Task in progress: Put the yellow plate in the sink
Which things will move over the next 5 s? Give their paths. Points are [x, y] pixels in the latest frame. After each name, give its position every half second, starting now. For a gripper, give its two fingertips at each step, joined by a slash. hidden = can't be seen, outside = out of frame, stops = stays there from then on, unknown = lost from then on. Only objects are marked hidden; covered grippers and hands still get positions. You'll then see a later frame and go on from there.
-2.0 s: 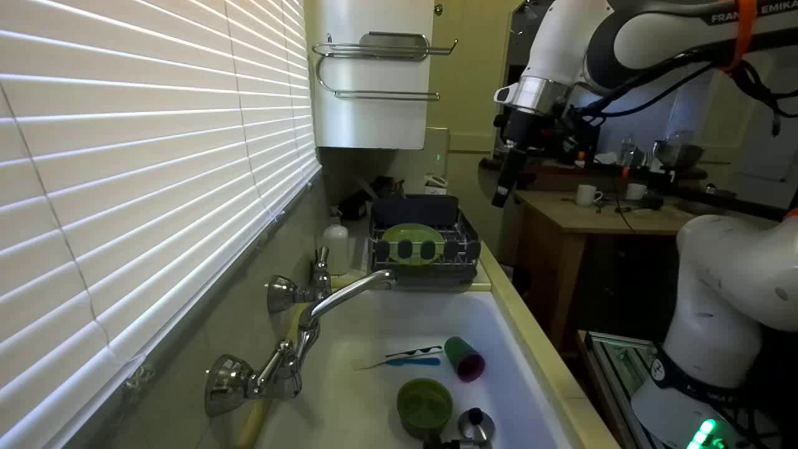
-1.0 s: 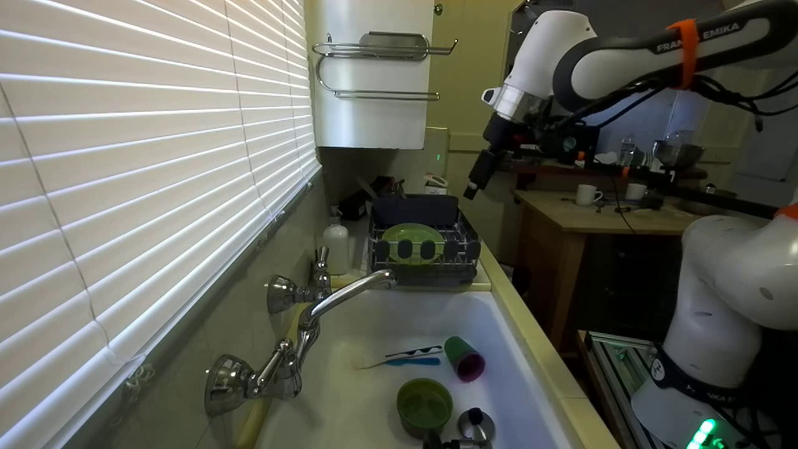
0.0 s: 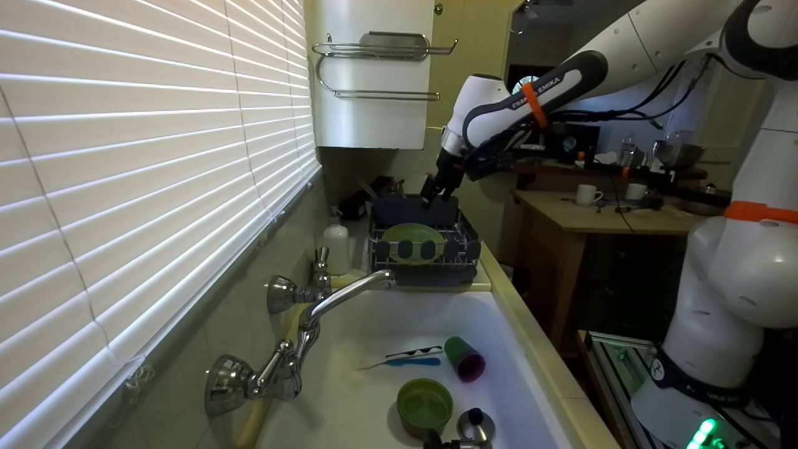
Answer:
yellow-green plastic plate: [411, 244] [411, 244] [411, 244] [411, 244] [411, 244] [409, 241] [405, 235] [404, 228] [401, 213] [405, 220] [414, 242]
gripper: [444, 201]/[426, 209] [443, 200]/[426, 208] [438, 210]/[421, 217] [436, 220]/[422, 225] [435, 227]/[424, 231] [431, 230]/[424, 233] [425, 226]/[424, 227] [425, 216]/[424, 216] [426, 200]/[425, 200] [417, 192]/[416, 192] [421, 217]/[421, 217]

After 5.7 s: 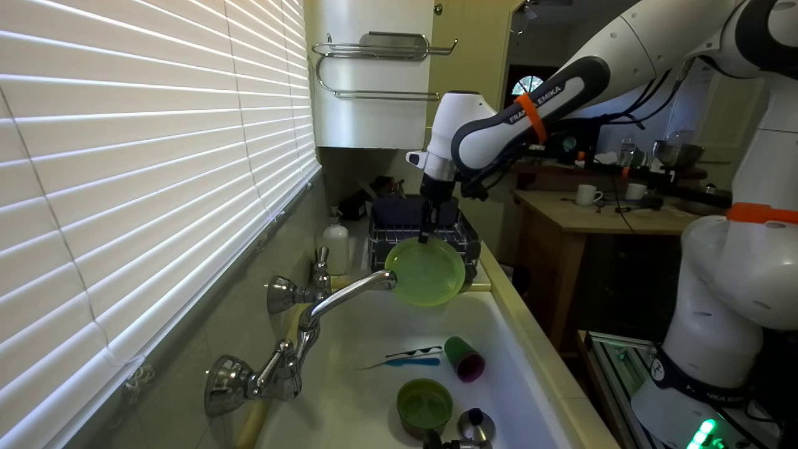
yellow-green plastic plate: [425, 272] [427, 291] [429, 310] [436, 336] [443, 360] [442, 372] [433, 374] [415, 366] [405, 365] [404, 379] [409, 386]
gripper: [422, 241]/[422, 242] [420, 243]/[420, 244] [420, 273]/[420, 273] [420, 305]/[420, 305] [425, 325]/[426, 326] [426, 337]/[426, 338] [421, 339]/[421, 339] [413, 329]/[413, 330] [413, 324]/[412, 325] [417, 341]/[416, 342] [430, 351]/[430, 352]

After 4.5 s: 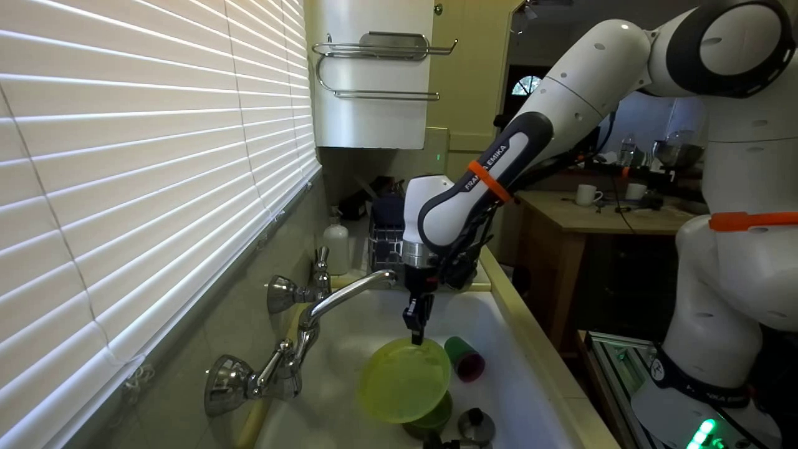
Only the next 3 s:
yellow-green plastic plate: [404, 380] [409, 386] [414, 392] [419, 398] stops
gripper: [418, 342]/[417, 343] [430, 351]/[430, 352] [434, 357]/[434, 358] [428, 355]/[427, 359] [430, 347]/[425, 364] [431, 300]/[432, 322] [466, 266]/[488, 286]

